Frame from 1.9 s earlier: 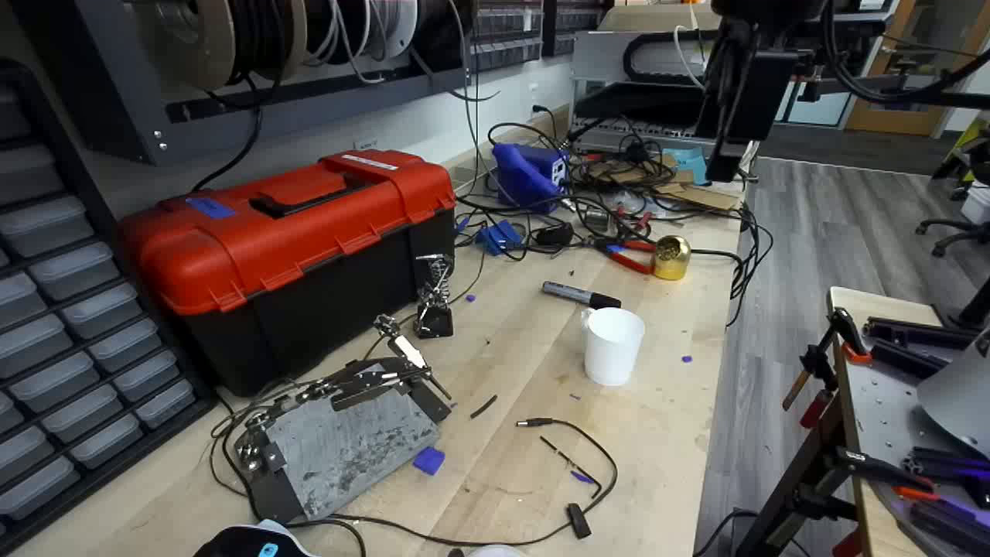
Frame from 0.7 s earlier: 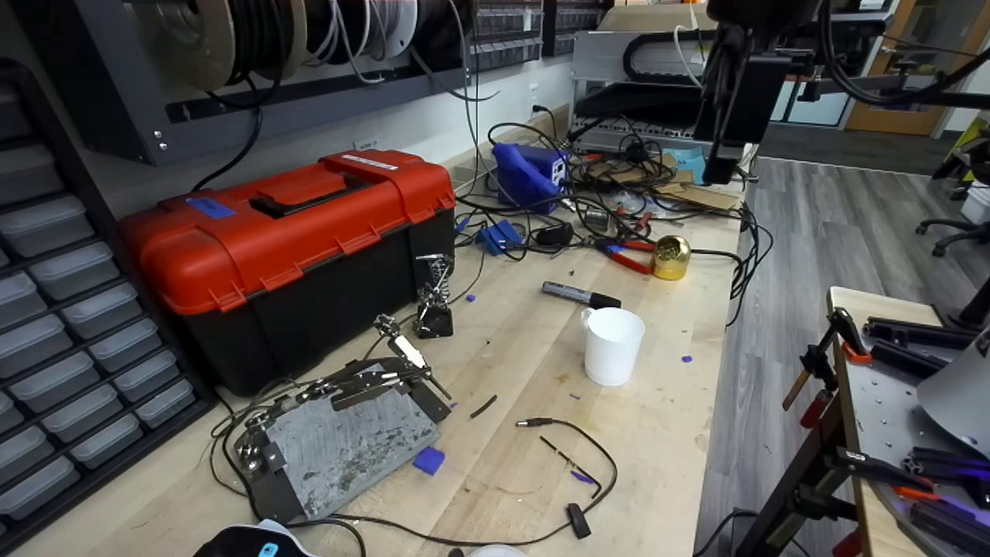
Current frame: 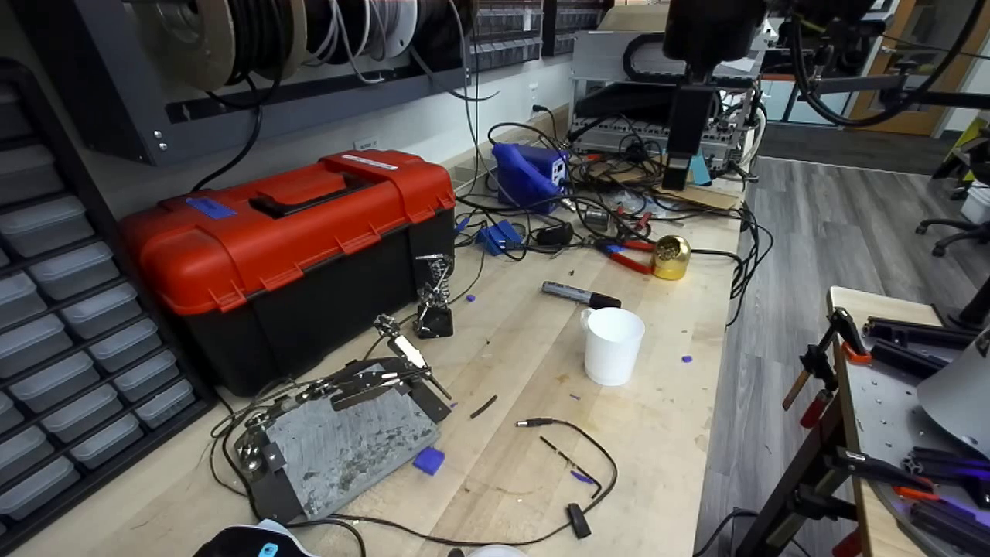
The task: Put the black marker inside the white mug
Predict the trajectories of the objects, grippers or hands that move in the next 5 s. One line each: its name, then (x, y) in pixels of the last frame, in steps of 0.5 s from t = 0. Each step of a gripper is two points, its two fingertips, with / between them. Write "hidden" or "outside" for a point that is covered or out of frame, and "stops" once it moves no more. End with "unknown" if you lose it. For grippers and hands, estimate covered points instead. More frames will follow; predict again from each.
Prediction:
gripper: (677, 155)/(671, 186) (655, 171)/(640, 197) (639, 198)/(621, 222) (633, 203)/(614, 227) (620, 215)/(603, 240) (614, 225)/(598, 250) (619, 237)/(602, 260) (621, 259)/(603, 282) (620, 272)/(604, 295) (612, 277)/(598, 301) (603, 284)/(590, 308)

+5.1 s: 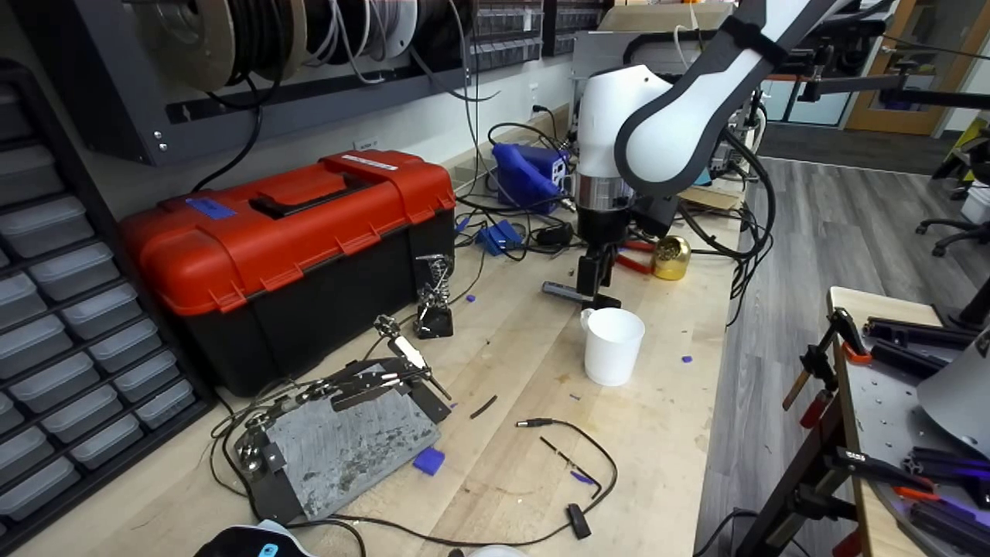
black marker with grey barrel: (582, 296) (582, 296) (581, 294) (587, 279) (602, 257) (616, 235) (659, 235) (666, 247) (666, 262) (658, 271) (650, 274)
gripper: (603, 285)/(589, 309) (595, 295)/(588, 310) (589, 297)/(585, 304) (595, 278)/(592, 285) (604, 247)/(602, 254) (624, 233)/(626, 240) (666, 231)/(673, 236) (693, 246)/(704, 250) (685, 262)/(697, 266) (661, 268)/(672, 272) (654, 268)/(666, 272)

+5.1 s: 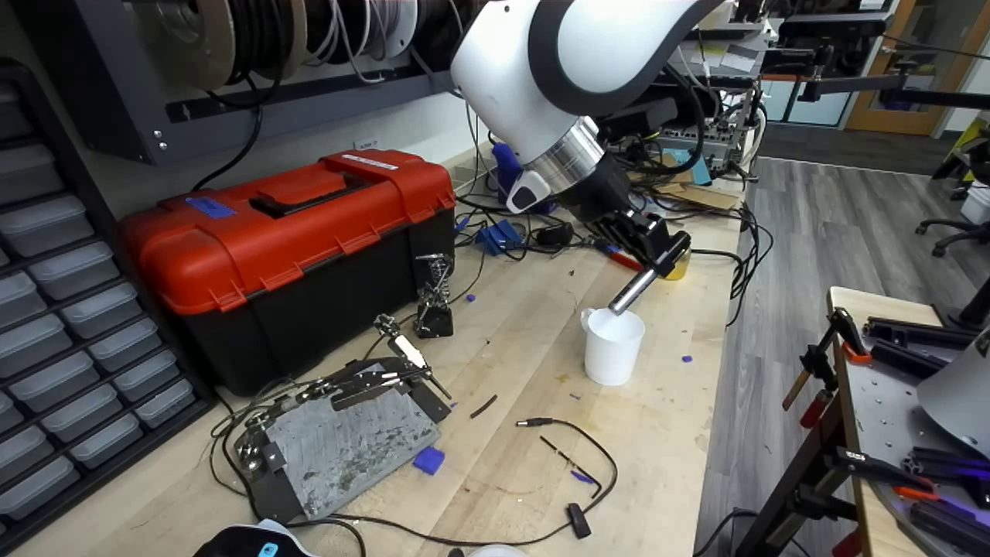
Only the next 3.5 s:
black marker with grey barrel: (650, 274) (644, 281) (651, 294) (648, 302) (640, 309) (635, 317) stops
gripper: (653, 268)/(665, 272) (646, 273)/(659, 277) (656, 283)/(668, 286) (652, 294)/(664, 298) (637, 291)/(658, 298) (614, 281)/(656, 293) (567, 255)/(602, 273) (551, 223)/(574, 246)

